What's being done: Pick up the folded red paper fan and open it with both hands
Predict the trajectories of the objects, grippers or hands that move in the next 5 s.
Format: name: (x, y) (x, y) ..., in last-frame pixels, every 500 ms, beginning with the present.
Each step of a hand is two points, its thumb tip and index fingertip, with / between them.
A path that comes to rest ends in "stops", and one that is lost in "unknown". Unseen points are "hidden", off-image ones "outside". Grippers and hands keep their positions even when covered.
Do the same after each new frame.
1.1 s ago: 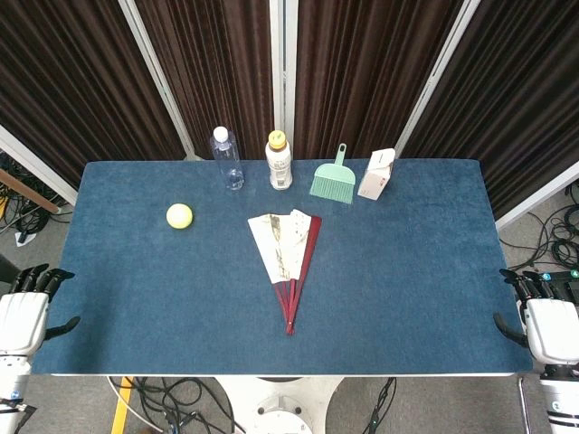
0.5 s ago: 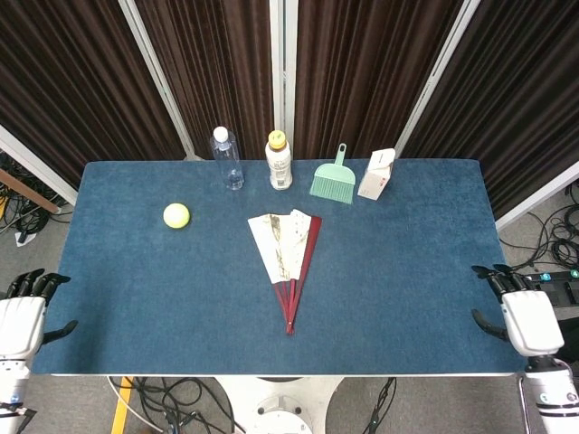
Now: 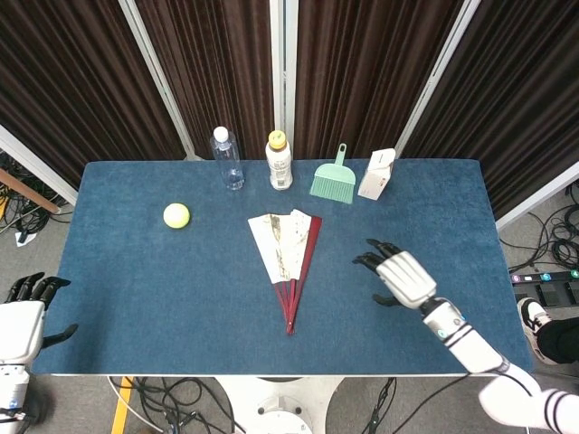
red paper folding fan: (286, 255) (286, 255) (286, 255) (282, 254) (282, 252) (303, 250) (307, 253) (295, 254) (280, 259) (270, 259) (268, 258)
left robot hand: (78, 325)/(71, 282) (76, 326)/(68, 283) (78, 326)/(71, 283) (78, 326)/(70, 283) (80, 321)/(72, 278) (112, 297)/(106, 253) (170, 285)/(168, 238) (217, 283)/(222, 235) (228, 281)/(242, 234) (252, 278)/(249, 243) (237, 272)/(238, 251)
right robot hand: (373, 296)/(353, 261) (321, 284)/(303, 259) (305, 280)/(291, 262) (297, 278)/(285, 263) (291, 276)/(277, 264) (296, 272)/(283, 261) (290, 274)/(276, 262) (279, 275)/(263, 259) (265, 276)/(248, 258) (257, 272)/(242, 254) (261, 270)/(246, 252)

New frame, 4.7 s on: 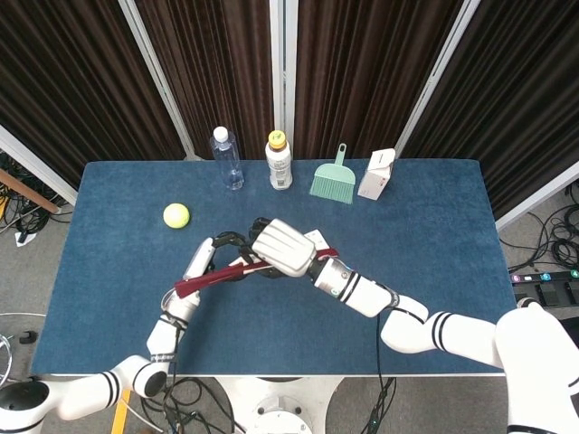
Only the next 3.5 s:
red paper folding fan: (270, 259) (267, 257) (276, 253) (283, 246) (293, 243) (301, 252) (300, 256) (302, 261)
left robot hand: (245, 275)/(247, 245) (232, 270)/(233, 255) (203, 268)/(201, 254) (197, 262)/(196, 244) (194, 258)/(198, 231) (205, 267)/(215, 216) (197, 272)/(204, 217) (179, 271)/(185, 215)
right robot hand: (256, 272)/(242, 253) (264, 269)/(249, 250) (291, 268)/(280, 257) (311, 271)/(301, 261) (330, 271)/(321, 258) (347, 274)/(333, 245) (371, 282)/(353, 251) (391, 276)/(372, 241)

